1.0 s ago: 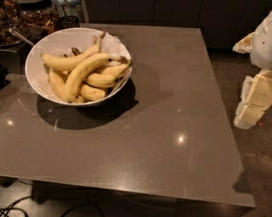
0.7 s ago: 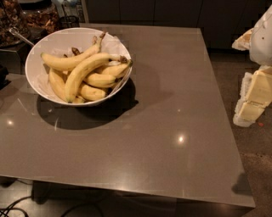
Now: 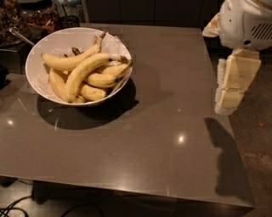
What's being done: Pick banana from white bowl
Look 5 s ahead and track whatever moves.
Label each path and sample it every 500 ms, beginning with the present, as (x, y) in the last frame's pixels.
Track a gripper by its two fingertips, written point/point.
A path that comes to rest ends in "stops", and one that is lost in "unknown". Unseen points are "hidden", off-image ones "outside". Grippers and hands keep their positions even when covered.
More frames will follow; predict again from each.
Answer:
robot gripper: (224, 112)/(204, 34) (210, 107)/(187, 31) (194, 101)/(169, 24) (172, 93)/(144, 18) (149, 85)/(119, 15) (142, 81)/(113, 9) (125, 75)/(98, 8) (113, 71)/(91, 17) (107, 71)/(94, 37) (101, 66)/(94, 43) (102, 64)/(96, 44)

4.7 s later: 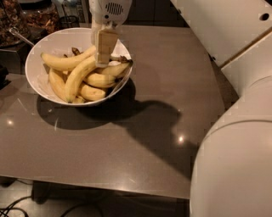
long yellow banana: (85, 70) (85, 70) (85, 70) (85, 70) (85, 70) (85, 70) (85, 71) (84, 69) (82, 63) (83, 60) (83, 60)
robot gripper: (101, 65)/(94, 43) (102, 63)/(98, 44) (102, 64)/(99, 46) (101, 65)/(99, 48) (100, 66)/(99, 49) (101, 68)/(100, 52) (102, 68)/(101, 54) (101, 65)/(100, 52) (98, 59)/(97, 44) (98, 55)/(97, 39) (98, 55)/(96, 38)

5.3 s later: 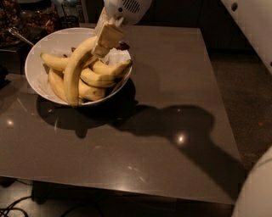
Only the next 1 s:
long yellow banana: (82, 61) (84, 69) (86, 78)
robot gripper: (97, 56)/(96, 38) (101, 64)/(100, 44) (106, 74)/(105, 53)

